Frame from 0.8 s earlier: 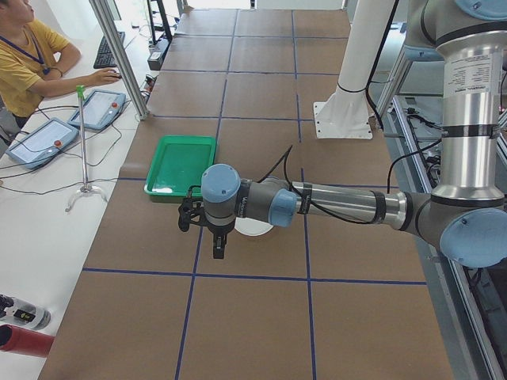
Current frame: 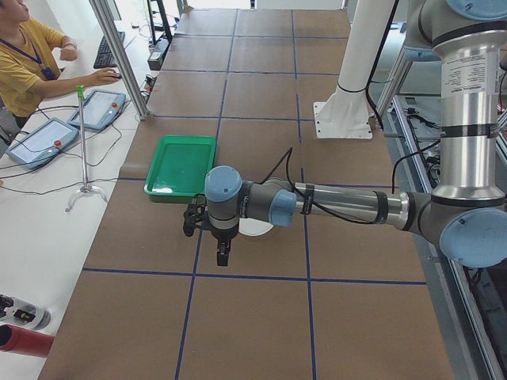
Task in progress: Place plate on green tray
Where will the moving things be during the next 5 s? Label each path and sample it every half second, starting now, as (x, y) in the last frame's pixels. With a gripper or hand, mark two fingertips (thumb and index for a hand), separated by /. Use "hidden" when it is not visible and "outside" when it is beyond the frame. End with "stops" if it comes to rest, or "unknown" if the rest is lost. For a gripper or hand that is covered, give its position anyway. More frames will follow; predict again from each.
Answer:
white plate with yellow utensil: (253, 216) (253, 216) (253, 216) (253, 216) (253, 209) (252, 191) (236, 169) (213, 149) (200, 154) (187, 159) (176, 164)
robot gripper: (222, 265)/(223, 259) (233, 259)/(234, 252) (244, 252)/(245, 244) (249, 248)/(250, 240) (250, 239)/(251, 232) (251, 222)/(251, 216) (237, 199)/(237, 193) (213, 175)/(213, 170) (199, 176)/(200, 172) (185, 178)/(186, 173) (174, 180)/(175, 175)
human hand on the left: (62, 55)/(63, 59) (79, 50)/(82, 51) (97, 45)/(102, 43) (104, 43)/(110, 40) (104, 43)/(110, 40) (104, 43)/(110, 40) (103, 45)/(109, 43) (101, 48)/(109, 48) stops

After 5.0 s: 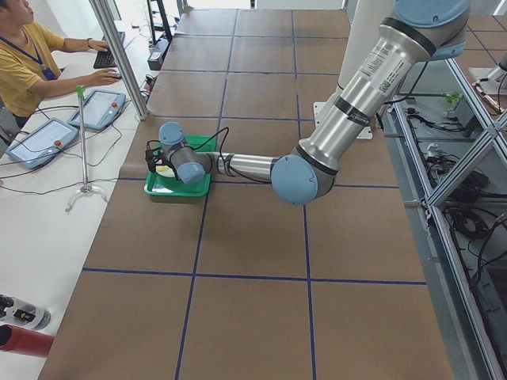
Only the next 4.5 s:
robot gripper: (173, 179)/(173, 174) (184, 192)/(185, 187) (195, 205)/(196, 200) (208, 225)/(210, 219) (227, 261)/(229, 254) (238, 277)/(241, 270) (243, 273)/(245, 266) (244, 270)/(245, 263) (244, 267)/(246, 260) (245, 264)/(246, 258)
human hand on the right: (115, 71)/(121, 75) (115, 71)/(121, 75) (115, 71)/(121, 75) (113, 71)/(120, 74) (108, 70)/(115, 71) (96, 73)/(103, 70) (78, 78)/(85, 73) (71, 81)/(77, 78) (64, 84)/(70, 82) (59, 85)/(64, 85)

